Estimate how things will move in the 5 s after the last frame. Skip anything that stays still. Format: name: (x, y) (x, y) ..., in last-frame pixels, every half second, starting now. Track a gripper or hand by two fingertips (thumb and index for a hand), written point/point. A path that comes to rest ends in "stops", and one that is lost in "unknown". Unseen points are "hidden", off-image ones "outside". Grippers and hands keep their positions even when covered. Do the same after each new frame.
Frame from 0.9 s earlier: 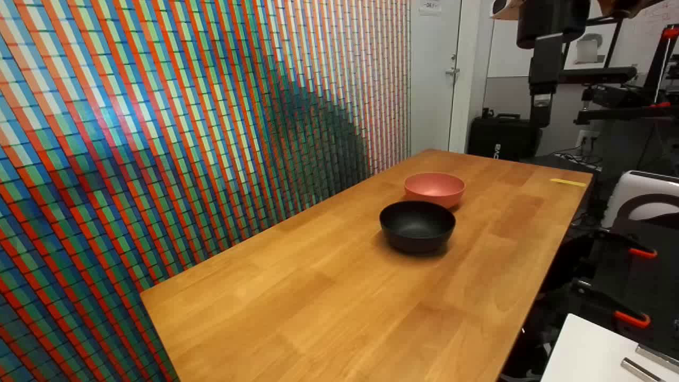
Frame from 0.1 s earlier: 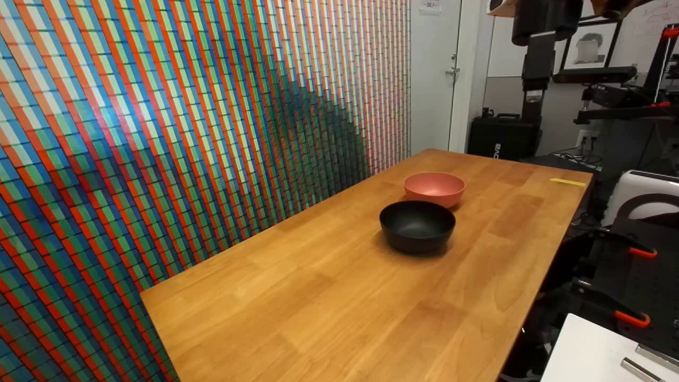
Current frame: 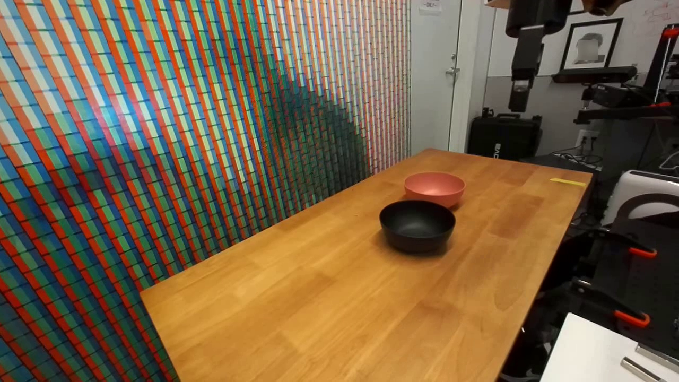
pink bowl: (434, 191) (434, 191) (434, 191) (434, 191) (434, 191) (434, 191) (434, 191) (435, 190) (437, 185) (429, 169) (424, 172)
human hand: outside (634, 114)/(626, 116) (618, 152)/(607, 150) (617, 179)/(605, 176) (630, 193)/(617, 190) (634, 202)/(621, 199) (634, 201)/(621, 199) (636, 196)/(622, 194) (643, 173)/(628, 171) (668, 163)/(656, 159) outside
gripper: (516, 111)/(515, 109) (470, 81)/(458, 78) (428, 118)/(412, 120) (419, 153)/(403, 161) (422, 171)/(407, 183) (426, 183)/(411, 197) (425, 195)/(415, 205) (422, 200)/(421, 201) (424, 196)/(423, 197) (415, 172)/(414, 173) (415, 177)/(415, 178)

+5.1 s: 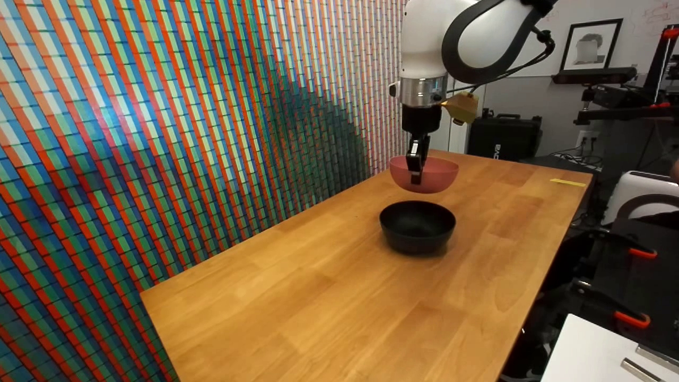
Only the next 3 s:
pink bowl: (423, 174) (424, 185) (424, 196) (419, 212) (416, 221) stops
gripper: (417, 182)/(416, 183) (425, 198)/(426, 199) (428, 207)/(429, 208) (424, 201)/(427, 213) (437, 183)/(439, 203) (447, 135)/(436, 145) (449, 95)/(431, 100)

